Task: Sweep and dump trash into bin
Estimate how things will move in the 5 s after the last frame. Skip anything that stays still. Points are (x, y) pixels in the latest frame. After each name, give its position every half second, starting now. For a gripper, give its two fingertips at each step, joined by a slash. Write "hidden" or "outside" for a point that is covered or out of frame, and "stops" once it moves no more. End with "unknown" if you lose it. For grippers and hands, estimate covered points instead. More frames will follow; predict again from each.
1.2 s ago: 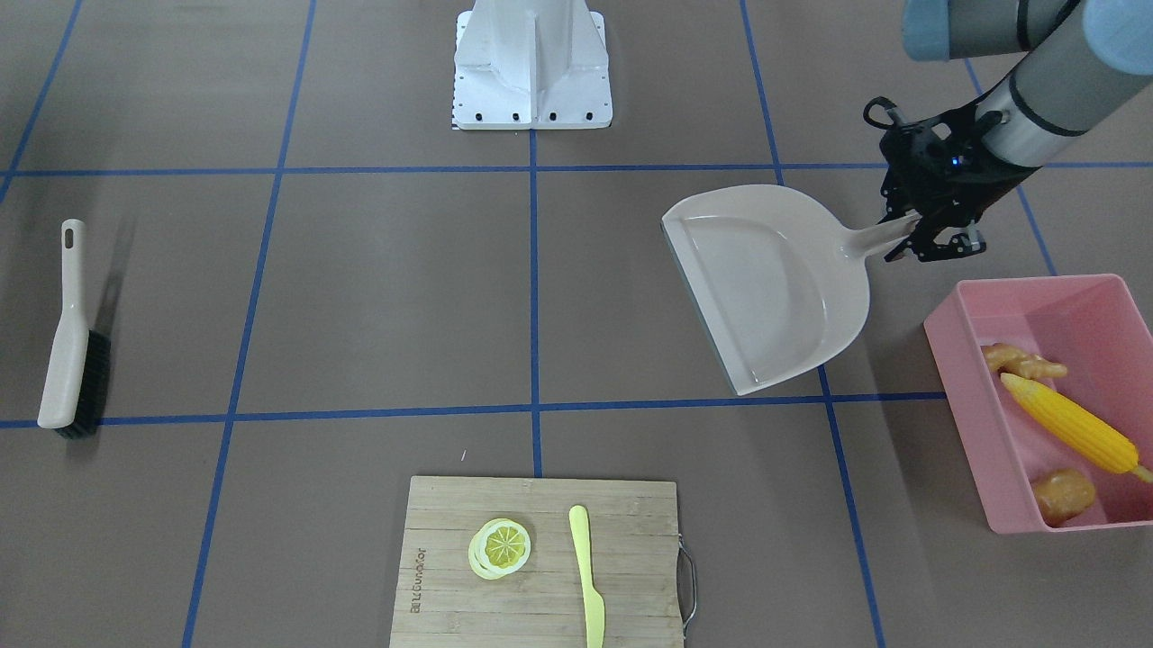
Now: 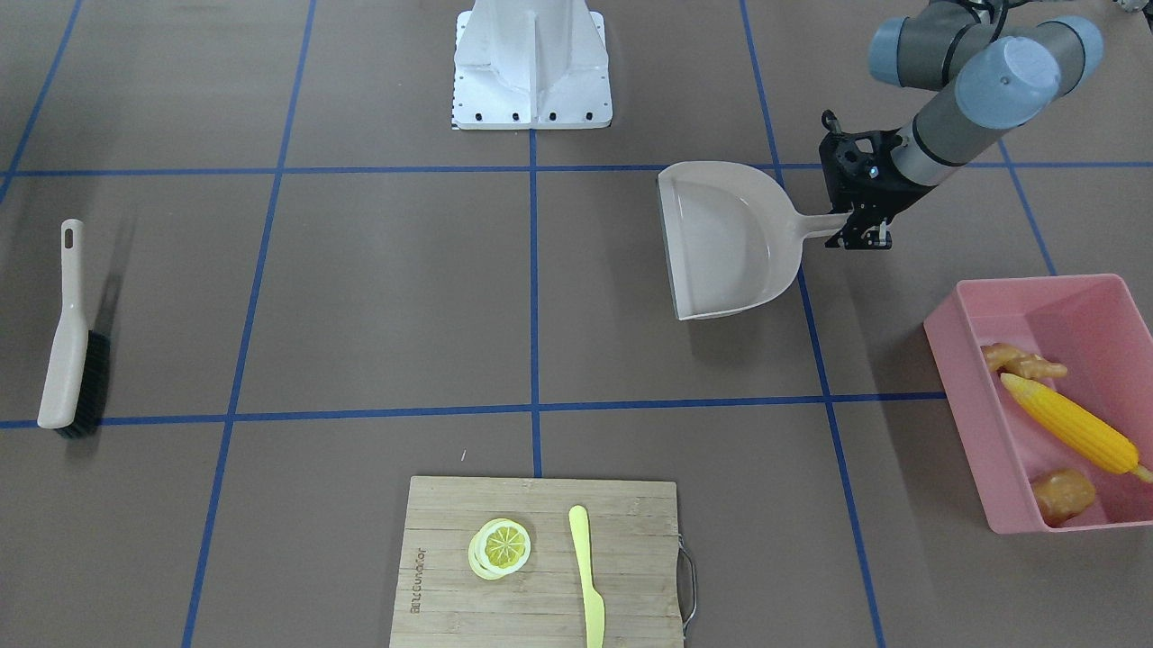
white dustpan: (735, 236) (732, 229) (730, 223) (724, 217) (713, 215) (712, 218) stops
robot's left gripper: (829, 250)/(825, 231) (821, 238)/(816, 220) (827, 229)/(821, 211) (813, 228)/(808, 210) (802, 227)/(797, 208) (799, 229)/(791, 194) (808, 228)/(796, 178) (880, 239)/(839, 189) (1008, 253)/(937, 214) outside/(1079, 217) outside

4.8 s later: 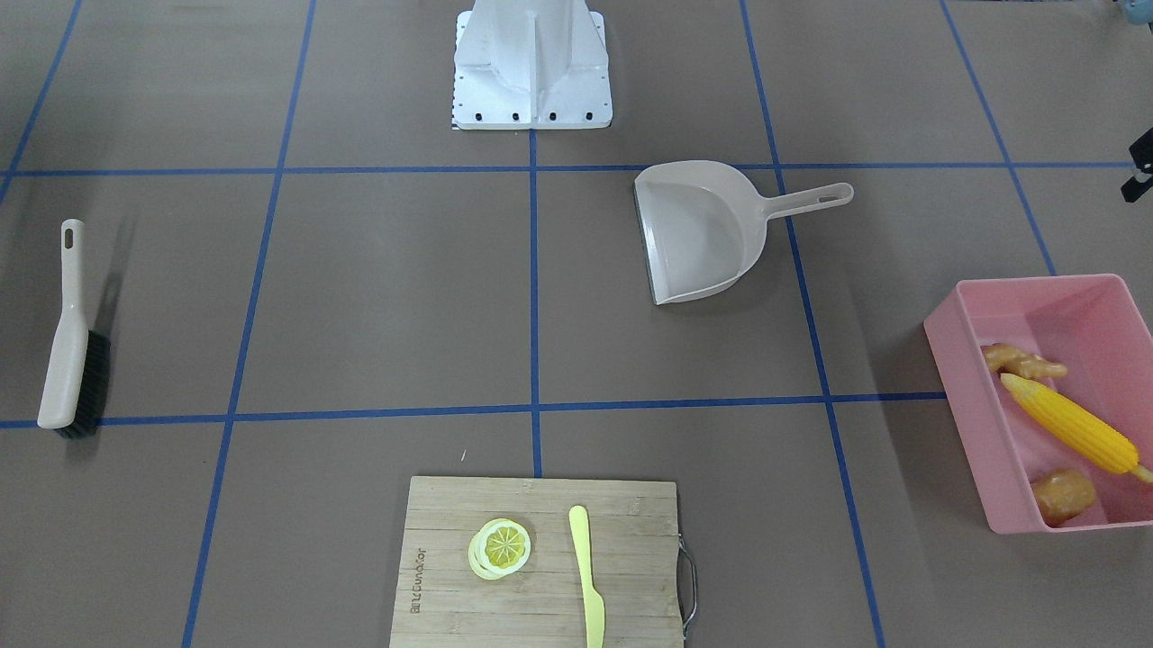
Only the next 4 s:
robot's left gripper: outside/(1133, 200) outside outside outside outside outside stops

